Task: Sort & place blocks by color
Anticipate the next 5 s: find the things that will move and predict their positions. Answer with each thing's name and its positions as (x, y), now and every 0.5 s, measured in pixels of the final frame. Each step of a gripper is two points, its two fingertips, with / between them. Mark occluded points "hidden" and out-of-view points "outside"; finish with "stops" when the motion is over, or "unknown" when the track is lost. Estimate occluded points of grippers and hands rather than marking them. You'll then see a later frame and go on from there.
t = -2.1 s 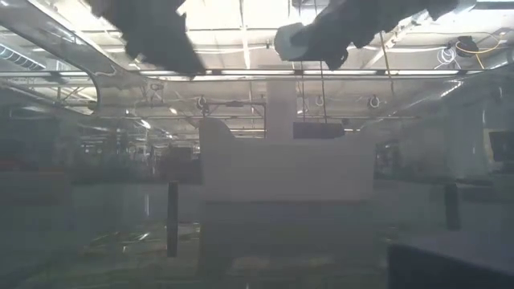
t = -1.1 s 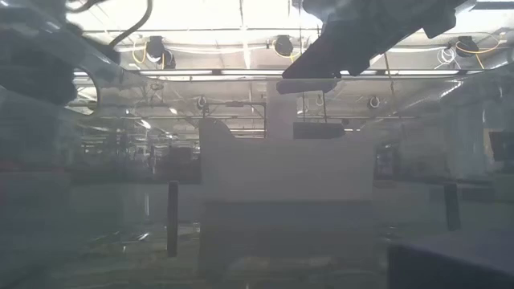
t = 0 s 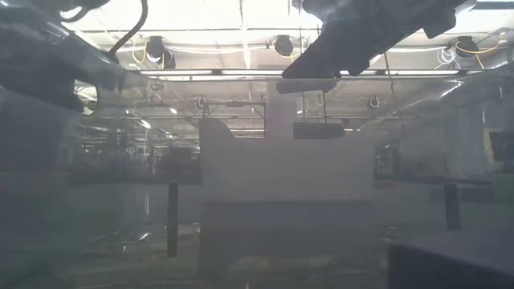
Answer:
robot's left gripper: (48, 165)/(31, 162) (37, 196)/(26, 199) (98, 171)/(99, 169) (202, 14)/outside outside outside outside outside outside outside outside
robot's right gripper: (285, 77)/(280, 89) (284, 77)/(280, 89) (288, 55)/(284, 70) (299, 36)/(294, 53) (292, 48)/(290, 58) (293, 79)/(298, 85) (298, 73)/(303, 87) (303, 10)/(302, 36) outside/(303, 3) (316, 51)/(323, 60) (358, 111)/(369, 116)

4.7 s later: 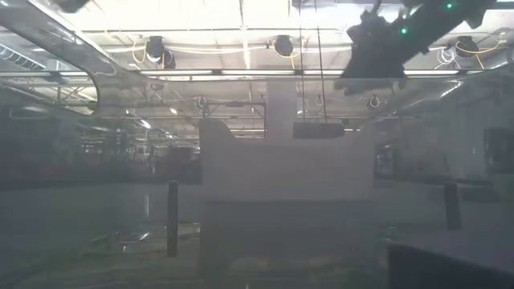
robot's left gripper: outside outside (189, 7)/outside (194, 15)/outside (194, 15)/outside (194, 15)/outside (194, 15)/outside (194, 15)/outside (199, 4)/outside outside outside
robot's right gripper: (337, 85)/(346, 91) (363, 122)/(376, 126) (372, 151)/(387, 152) (376, 174)/(387, 173) (369, 181)/(379, 180) (378, 184)/(382, 184) (339, 132)/(344, 134) (296, 26)/(296, 34) outside outside outside

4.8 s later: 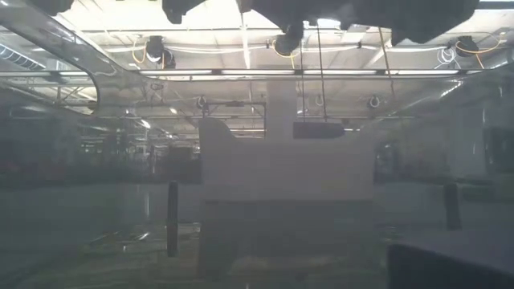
robot's left gripper: outside outside outside outside outside outside outside outside outside outside (112, 13)/outside
robot's right gripper: outside outside outside/(228, 9) (300, 6)/(299, 42) outside/(310, 35) outside/(313, 26) (404, 99)/(410, 115) (482, 151)/(496, 150) outside outside (485, 160)/(486, 161)

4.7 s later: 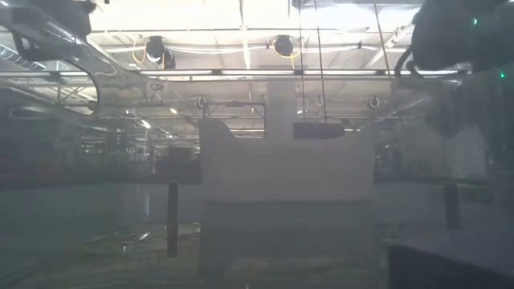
robot's left gripper: (86, 1)/outside (132, 22)/outside (184, 31)/outside (201, 21)/outside (205, 23)/outside (205, 24)/outside (203, 30)/outside (200, 36)/outside stops
robot's right gripper: outside (413, 118)/(414, 120) outside/(302, 1) (288, 41)/(289, 43) (280, 112)/(283, 114) (279, 120)/(285, 126) (308, 96)/(313, 107) (441, 124)/(434, 136) (478, 159)/(461, 164) (492, 184)/(476, 186) (487, 163)/(467, 170)

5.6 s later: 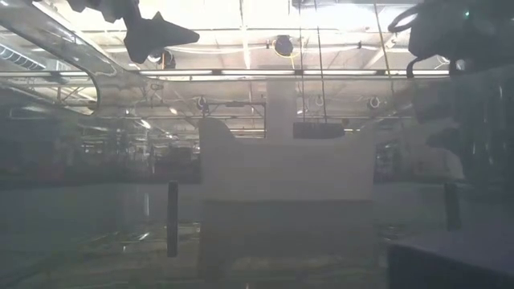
long purple block: hidden hidden hidden hidden hidden hidden hidden hidden hidden (250, 61) (320, 157)
robot's left gripper: (199, 37)/outside (199, 37)/outside (198, 38)/outside outside outside outside outside outside outside outside outside
robot's right gripper: outside/(484, 198) outside outside/(337, 9) outside outside outside outside/(234, 10) (354, 43)/(346, 74) (466, 130)/(439, 135) (489, 169)/(451, 162) (472, 168)/(440, 163)

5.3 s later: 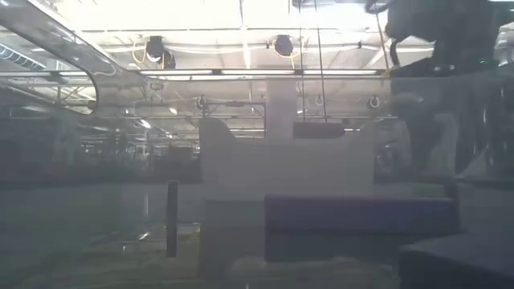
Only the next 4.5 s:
thin reddish-brown block: hidden hidden hidden (330, 45) (315, 40) (295, 35) (286, 35) hidden hidden hidden
robot's left gripper: outside outside outside outside (314, 23)/(340, 6) (281, 19)/(308, 14) (277, 28)/(302, 23) (288, 22)/(295, 21) outside outside
robot's right gripper: (455, 170)/(421, 164) (460, 202)/(432, 196) (429, 172)/(419, 170) (333, 56)/(333, 59) outside/(309, 2) (288, 6)/(292, 12) outside/(288, 7) (287, 3)/(292, 18) (390, 11)/(376, 53) outside

